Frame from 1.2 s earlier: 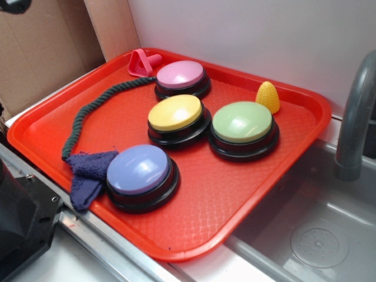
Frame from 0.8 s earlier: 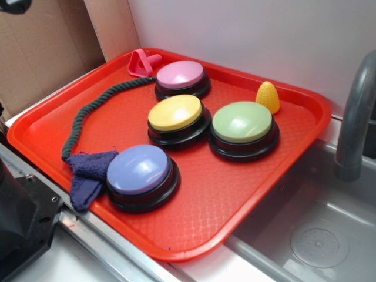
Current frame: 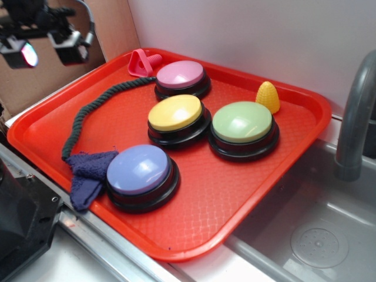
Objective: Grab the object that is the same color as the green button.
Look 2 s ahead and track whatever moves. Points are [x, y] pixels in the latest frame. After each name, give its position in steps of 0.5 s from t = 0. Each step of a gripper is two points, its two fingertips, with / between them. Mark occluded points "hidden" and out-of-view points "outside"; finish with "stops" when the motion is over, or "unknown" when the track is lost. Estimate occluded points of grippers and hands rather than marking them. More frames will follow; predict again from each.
robot's right gripper: [36, 70]/[77, 67] [63, 98]/[101, 94] [78, 110]/[114, 108] [89, 111]/[108, 107] [90, 112]/[100, 109]

